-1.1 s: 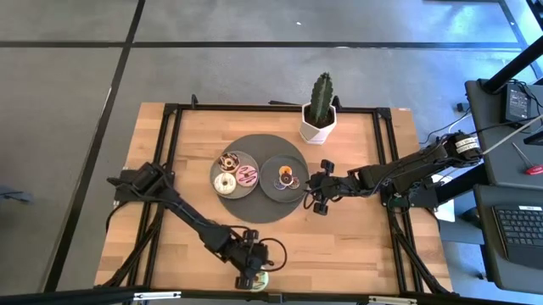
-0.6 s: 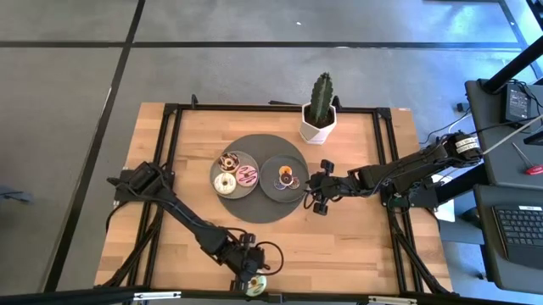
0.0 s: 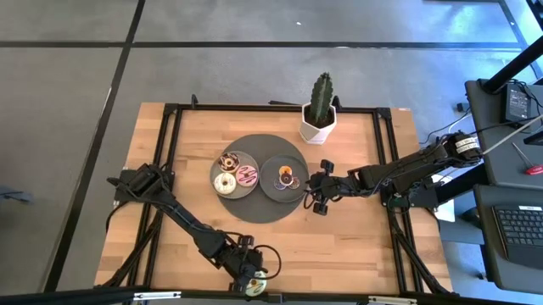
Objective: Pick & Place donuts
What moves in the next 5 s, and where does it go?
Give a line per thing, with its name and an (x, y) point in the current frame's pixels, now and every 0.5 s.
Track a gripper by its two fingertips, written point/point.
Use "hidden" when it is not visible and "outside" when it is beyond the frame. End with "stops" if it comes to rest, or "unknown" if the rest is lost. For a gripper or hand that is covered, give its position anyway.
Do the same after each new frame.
green frosted donut: (255, 284) (255, 284) (253, 284) (244, 243) (236, 185) (233, 170) stops
robot's left gripper: (255, 266)/(253, 277) (255, 270)/(253, 281) (252, 270)/(251, 276) (241, 229)/(241, 230) (228, 170)/(228, 171) (228, 164)/(229, 165) (228, 167)/(229, 167) (227, 164)/(230, 168) (224, 161)/(228, 166) (229, 177)/(229, 185) (219, 169)/(219, 177)
robot's right gripper: (304, 191)/(305, 184) (304, 191)/(305, 184) (304, 191)/(305, 184) (303, 191)/(305, 184) (303, 191)/(305, 184) (303, 190)/(305, 183) (303, 190)/(305, 183) (303, 190)/(305, 183) (305, 188)/(306, 181) (321, 182)/(323, 175) (332, 173)/(332, 166)

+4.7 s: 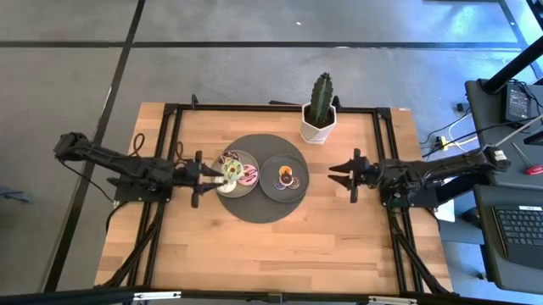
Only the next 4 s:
robot's left gripper: (225, 177)/(224, 185) (216, 167)/(215, 175) (215, 162)/(216, 170) stops
robot's right gripper: (328, 176)/(329, 170) (334, 170)/(334, 164) (338, 173)/(338, 166) (339, 172)/(339, 164) (340, 178)/(339, 170) (340, 162)/(342, 155) (341, 156)/(343, 150) stops

